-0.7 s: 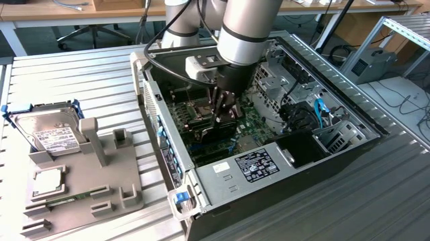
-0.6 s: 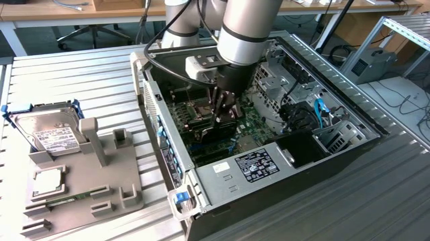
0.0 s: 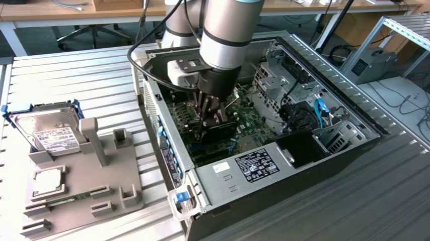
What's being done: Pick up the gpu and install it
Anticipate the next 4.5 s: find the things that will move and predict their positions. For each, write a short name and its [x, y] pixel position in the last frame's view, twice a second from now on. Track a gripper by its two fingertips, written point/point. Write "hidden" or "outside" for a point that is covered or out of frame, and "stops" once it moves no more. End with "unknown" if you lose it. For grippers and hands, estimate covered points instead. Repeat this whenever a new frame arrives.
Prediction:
robot gripper: [201, 130]/[200, 128] [198, 132]/[198, 130] [197, 133]/[196, 131] [196, 134]/[196, 132] [196, 135]/[196, 133] [196, 134]/[196, 132] [199, 130]/[198, 128] [203, 126]/[202, 124] [209, 123]/[208, 121] [213, 121]/[212, 119]

